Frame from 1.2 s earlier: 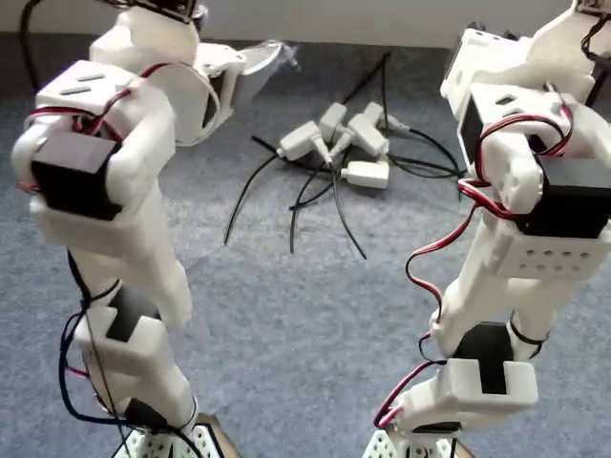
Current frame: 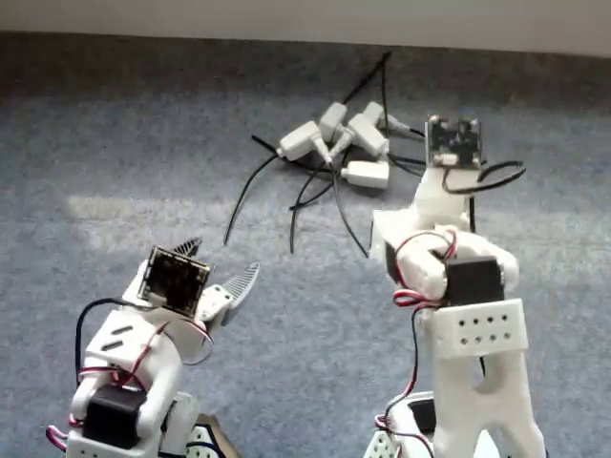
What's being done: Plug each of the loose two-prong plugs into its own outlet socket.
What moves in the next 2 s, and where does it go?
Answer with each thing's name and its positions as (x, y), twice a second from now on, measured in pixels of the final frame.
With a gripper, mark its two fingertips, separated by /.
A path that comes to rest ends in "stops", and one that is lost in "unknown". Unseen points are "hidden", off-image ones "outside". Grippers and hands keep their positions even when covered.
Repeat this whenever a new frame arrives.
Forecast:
left gripper: (258, 264)/(200, 239) (264, 282)/(201, 268) (241, 312)/(187, 304) (240, 330)/(188, 323) (240, 330)/(188, 323)
right gripper: (445, 201)/(427, 200) (413, 269)/(397, 269) (410, 303)/(393, 304) (423, 311)/(407, 310) (426, 314)/(410, 313)

